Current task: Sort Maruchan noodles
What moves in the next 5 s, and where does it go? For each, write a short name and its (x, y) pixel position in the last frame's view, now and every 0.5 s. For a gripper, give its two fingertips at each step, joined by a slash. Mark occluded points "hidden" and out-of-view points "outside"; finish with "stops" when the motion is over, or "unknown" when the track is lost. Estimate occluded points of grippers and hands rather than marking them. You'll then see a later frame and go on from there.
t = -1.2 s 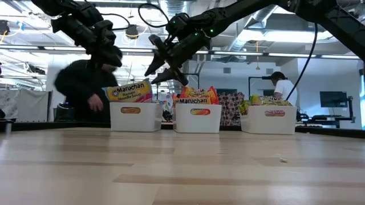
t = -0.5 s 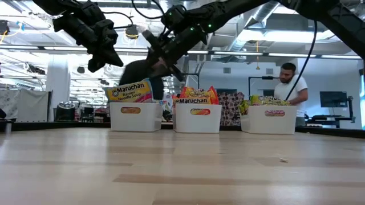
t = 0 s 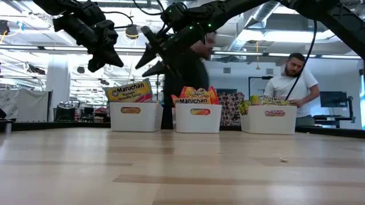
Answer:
robot's left gripper: (123, 64)/(123, 64) (123, 64)/(123, 64) (123, 64)/(123, 64) (123, 52)/(123, 52) (127, 12)/(127, 12) (116, 2)/(116, 2) (109, 35)/(109, 35) (105, 60)/(105, 60) (105, 76)/(105, 76) (102, 87)/(102, 87) (95, 103)/(95, 103)
robot's right gripper: (136, 65)/(142, 74) (137, 78)/(145, 86) (143, 86)/(150, 92) (148, 56)/(154, 64) (167, 19)/(172, 28) (195, 25)/(198, 34) (224, 47)/(225, 56) (245, 74)/(247, 83) (257, 87)/(259, 96) (266, 94)/(267, 101) (268, 98)/(270, 106)

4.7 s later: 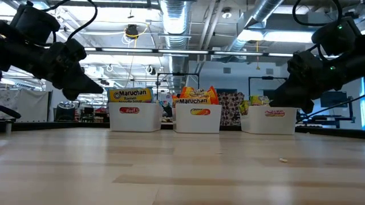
robot's left gripper: (102, 91)/(102, 91) (94, 105)/(94, 105) (99, 86)/(99, 86) (100, 68)/(100, 68) (99, 62)/(99, 62) stops
robot's right gripper: (268, 98)/(269, 106) (269, 99)/(270, 106) (276, 89)/(276, 98) (279, 62)/(277, 72) (280, 57)/(278, 67) stops

